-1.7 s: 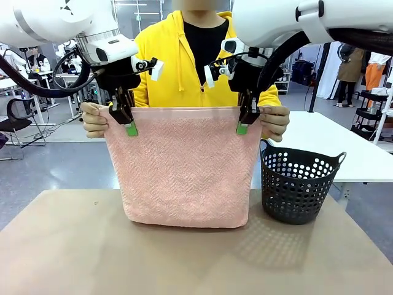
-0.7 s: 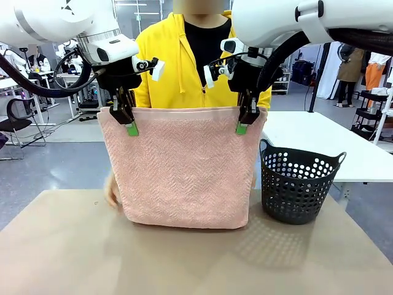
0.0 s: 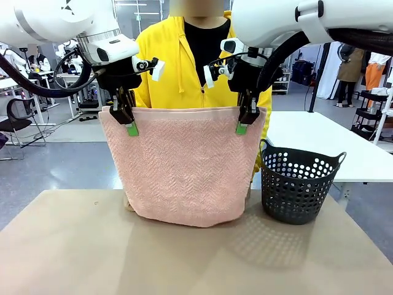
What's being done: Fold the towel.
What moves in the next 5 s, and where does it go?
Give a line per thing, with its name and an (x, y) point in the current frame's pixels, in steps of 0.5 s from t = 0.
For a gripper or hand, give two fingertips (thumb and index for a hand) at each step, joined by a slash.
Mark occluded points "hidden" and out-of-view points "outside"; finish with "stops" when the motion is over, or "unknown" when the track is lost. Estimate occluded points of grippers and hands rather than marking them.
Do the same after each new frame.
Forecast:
pink towel: (184, 163) (184, 152) (183, 140) (183, 129) (183, 136) (183, 137) (183, 147) (182, 148) (182, 148) (183, 146) (185, 141)
hand on the left: (137, 202)/(133, 210) (138, 155)/(136, 165) (140, 119)/(139, 128) (141, 85)/(141, 93) (124, 98)/(123, 106) (113, 99)/(108, 107) (105, 110)/(94, 122) (106, 112)/(113, 124) (107, 113)/(113, 124) (108, 111)/(114, 121) (111, 108)/(114, 116)
hand on the right: (239, 194)/(243, 204) (239, 154)/(242, 163) (241, 119)/(242, 128) (242, 87)/(243, 96) (252, 97)/(253, 104) (256, 98)/(260, 107) (260, 108)/(269, 121) (256, 108)/(256, 116) (256, 108)/(255, 115) (257, 105)/(256, 113) (259, 102)/(257, 109)
robot's left gripper: (135, 135)/(136, 134) (135, 135)/(136, 134) (135, 135)/(136, 134) (135, 135)/(136, 134) (135, 135)/(136, 134) (135, 135)/(136, 134) (135, 135)/(136, 134) (136, 135)/(136, 134) (136, 135)/(136, 134) (135, 135)/(136, 133) (130, 138)/(138, 123)
robot's right gripper: (239, 133)/(240, 134) (239, 133)/(240, 134) (239, 133)/(240, 134) (239, 133)/(240, 134) (239, 133)/(240, 134) (239, 133)/(240, 134) (239, 133)/(240, 134) (239, 133)/(239, 134) (239, 133)/(239, 134) (239, 133)/(239, 134) (238, 122)/(242, 138)

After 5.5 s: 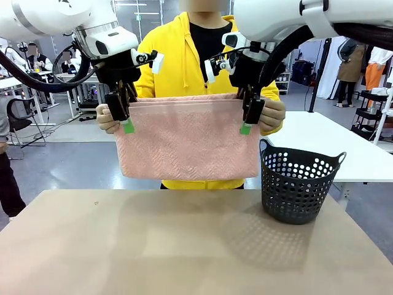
pink towel: (186, 137) (185, 140) (176, 152) (171, 175) (171, 206) (173, 219) (182, 214) (200, 211) (201, 211) (198, 219) (192, 233)
hand on the left: (113, 105)/(114, 111) (110, 109)/(117, 119) (101, 124)/(111, 135) (108, 159)/(108, 170) (121, 202)/(109, 212) (131, 211)/(116, 219) (154, 197)/(148, 199) (202, 200)/(209, 203) (193, 191)/(199, 196) (165, 184)/(168, 188) (139, 189)/(138, 195)
hand on the right: (260, 98)/(258, 106) (260, 102)/(252, 110) (246, 117)/(240, 128) (236, 156)/(235, 165) (225, 194)/(235, 201) (221, 209)/(232, 214) (222, 209)/(228, 212) (224, 201)/(227, 207) (217, 197)/(225, 204) (215, 197)/(227, 203) (223, 197)/(230, 203)
robot's left gripper: (130, 130)/(137, 114) (119, 92)/(113, 79) (84, 57)/(58, 48) (72, 72)/(44, 58) (72, 63)/(43, 50) stops
robot's right gripper: (241, 115)/(245, 133) (265, 74)/(259, 90) (300, 43)/(275, 56) (303, 55)/(274, 68) (304, 49)/(275, 62) stops

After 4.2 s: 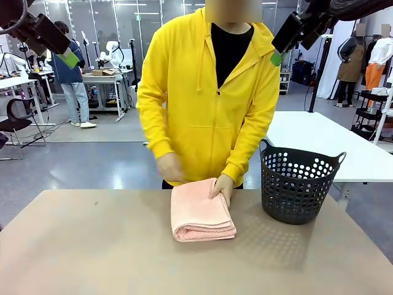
pink towel: (201, 211) (196, 225) (190, 238) (187, 246) stops
black perforated basket: (298, 184) (298, 184) (298, 184) (299, 183) (302, 176) (313, 149) (319, 130) (316, 125) (314, 119) stops
hand on the left: (181, 181)/(186, 183) (155, 186)/(156, 191) (129, 191)/(127, 198) (127, 194)/(125, 203) (164, 193)/(164, 202) (203, 189)/(199, 196) (232, 186)/(226, 191) (245, 182)/(238, 187) (259, 179)/(251, 182) (263, 179)/(256, 183) (257, 184)/(250, 189)
hand on the right: (211, 197)/(225, 203) (218, 197)/(228, 203) (226, 196)/(231, 203) (244, 180)/(245, 188) (272, 143)/(271, 155) (287, 125)/(284, 135) (296, 112)/(292, 121) (295, 107)/(293, 119) (295, 102)/(293, 116) (257, 124)/(259, 136) outside
robot's left gripper: (72, 63)/(43, 51) (72, 63)/(43, 51) (72, 63)/(43, 51) (72, 63)/(43, 51) (72, 63)/(43, 51) (72, 63)/(43, 51) (72, 63)/(43, 51) (78, 81)/(50, 70) (85, 124)/(61, 118) (104, 153)/(81, 154) (123, 193)/(102, 199)

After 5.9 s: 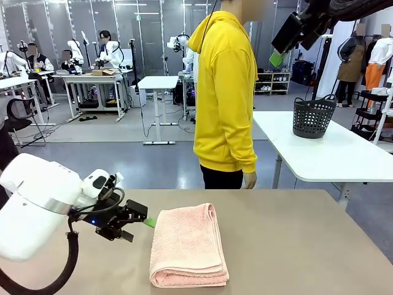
pink towel: (187, 246) (188, 246) (188, 246) (189, 246) (188, 246) (166, 244) (111, 240) (50, 238) (47, 241) (44, 243) (42, 245)
hand on the left: (254, 184)/(247, 189) (255, 179)/(247, 184) (256, 174)/(248, 179) (257, 170)/(249, 175) (256, 171)/(248, 176) (258, 169)/(250, 174) stops
robot's left gripper: (154, 226)/(134, 238) (164, 230)/(145, 244) (173, 232)/(156, 246) (175, 236)/(164, 246) (172, 239)/(169, 242) (161, 230)/(158, 233) (95, 220)/(92, 222) (37, 223)/(34, 224) (31, 225)/(18, 232) (30, 223)/(14, 230) (19, 219)/outside

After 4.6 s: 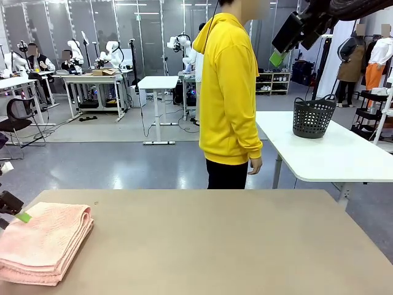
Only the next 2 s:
robot's left gripper: (27, 221)/(8, 229) (19, 219)/outside stops

